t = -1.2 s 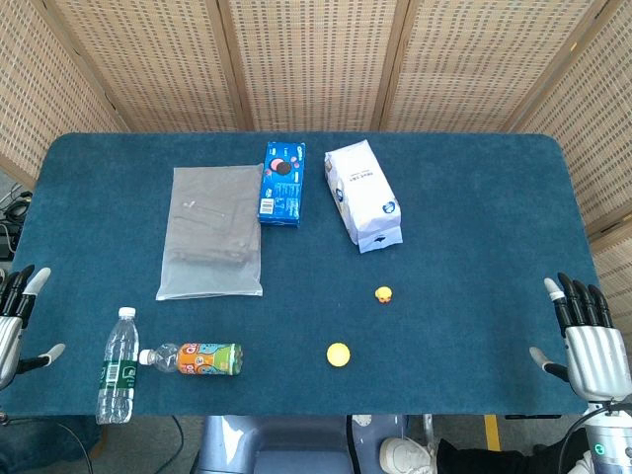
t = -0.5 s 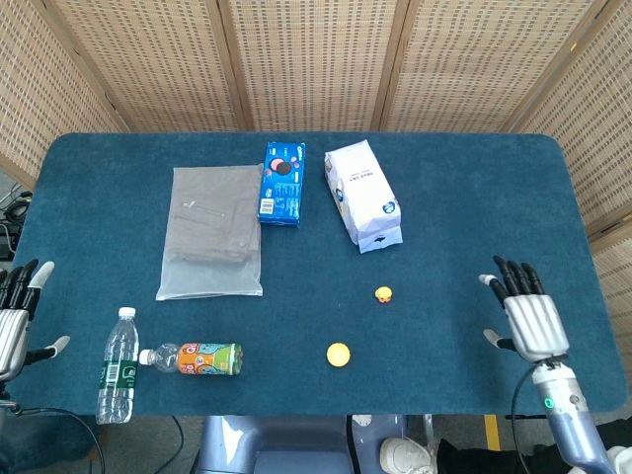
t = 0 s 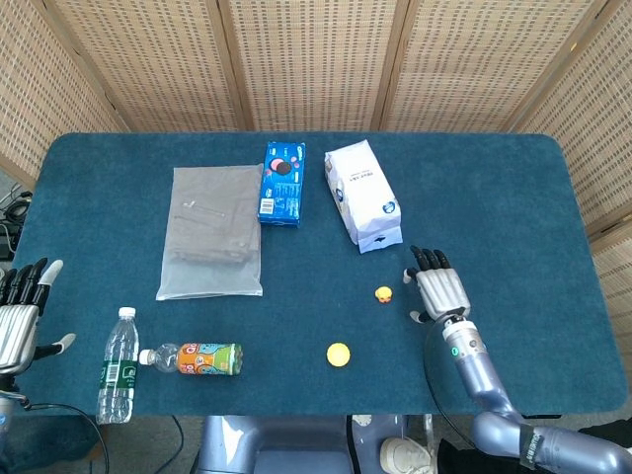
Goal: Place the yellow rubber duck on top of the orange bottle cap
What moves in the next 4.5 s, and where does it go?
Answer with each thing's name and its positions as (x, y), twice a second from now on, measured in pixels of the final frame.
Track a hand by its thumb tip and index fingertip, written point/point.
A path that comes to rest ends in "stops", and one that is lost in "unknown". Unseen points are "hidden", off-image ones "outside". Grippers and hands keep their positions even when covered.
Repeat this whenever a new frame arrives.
yellow rubber duck: (383, 294) (383, 294) (383, 294) (384, 294) (370, 303) (344, 341) (334, 352) stops
right robot hand: (413, 315)/(406, 279) (397, 307)/(393, 277) (389, 304)/(387, 280) (385, 303)/(384, 284) (372, 313)/(370, 293) (349, 351)/(341, 332) (336, 361)/(328, 343) (341, 366)/(315, 329) (370, 333)/(337, 280) (484, 329)/(476, 265)

